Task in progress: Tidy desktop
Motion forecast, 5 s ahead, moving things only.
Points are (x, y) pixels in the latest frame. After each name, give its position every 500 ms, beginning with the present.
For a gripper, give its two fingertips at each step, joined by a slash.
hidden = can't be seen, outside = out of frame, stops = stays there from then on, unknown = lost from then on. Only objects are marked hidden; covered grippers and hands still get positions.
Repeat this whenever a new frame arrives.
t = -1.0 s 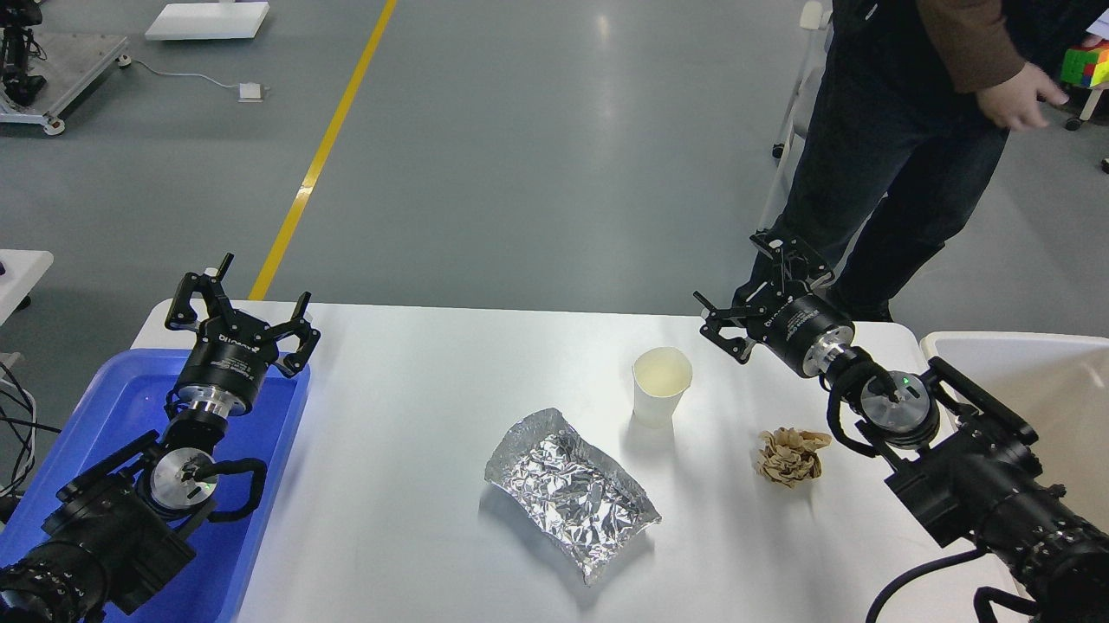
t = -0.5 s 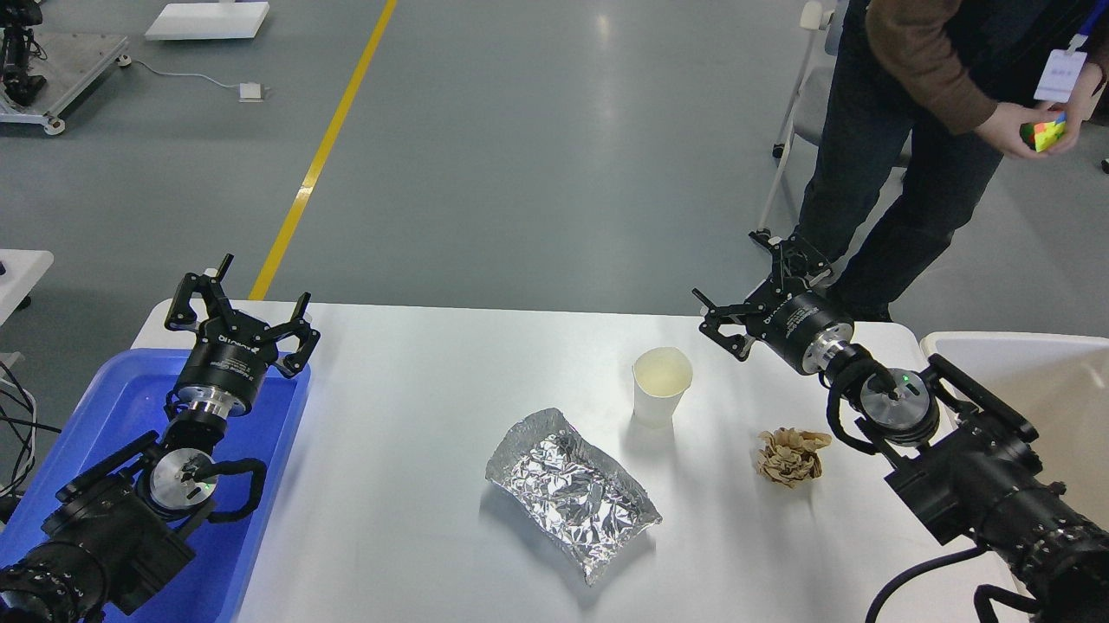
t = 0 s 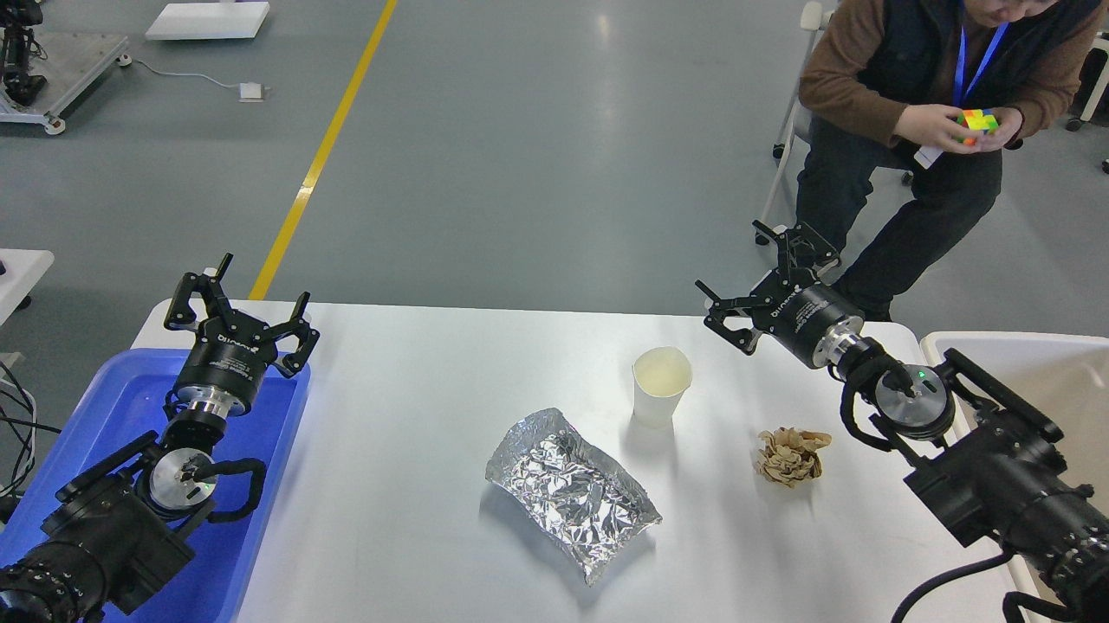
white paper cup: (660, 384) (660, 384) (660, 384) (660, 384) (660, 384) (660, 384) (661, 383) (661, 381) (663, 377) (686, 308) (767, 201)
robot's right gripper: (756, 224)/(703, 275) (721, 210)/(685, 280) (647, 252)/(670, 312) (693, 307)/(746, 330) (664, 327)/(719, 344) (661, 346)/(715, 363) (667, 356)/(711, 371) (673, 360)/(685, 364) (675, 361)/(675, 361) (691, 305)/(691, 305) (768, 186)/(768, 186)

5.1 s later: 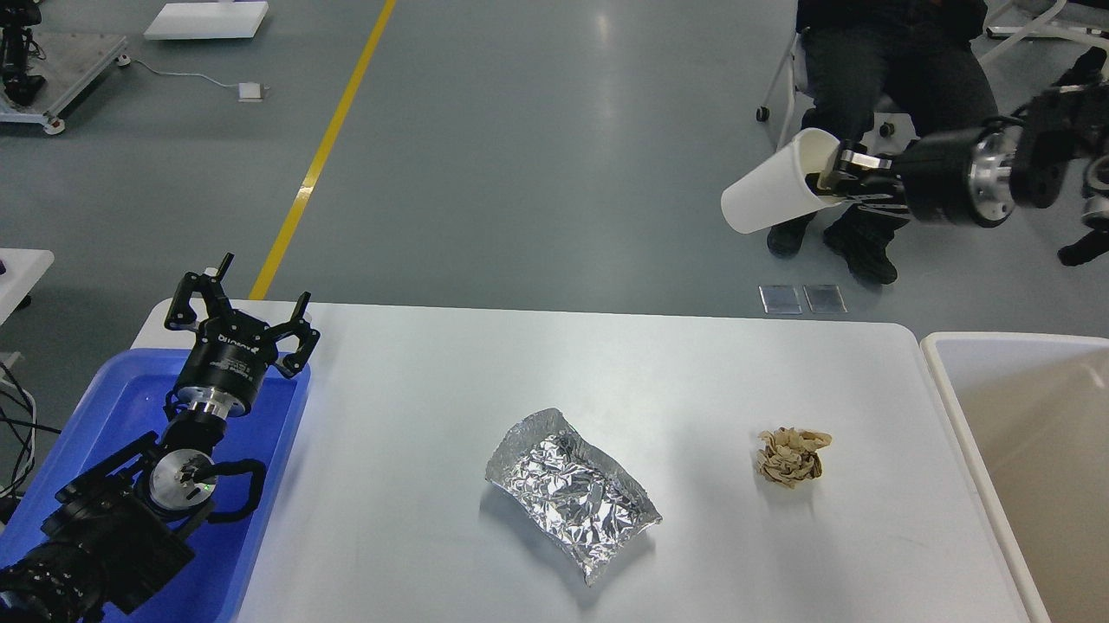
white paper cup: (782, 182) (956, 230) (1097, 351) hidden hidden (1097, 474) (1086, 443) hidden hidden hidden hidden
robot's right gripper: (784, 173)/(784, 173) (970, 207)/(970, 207) outside outside outside outside outside outside (1061, 255)/(1038, 322) (862, 137)/(822, 203) (731, 154)/(689, 216)

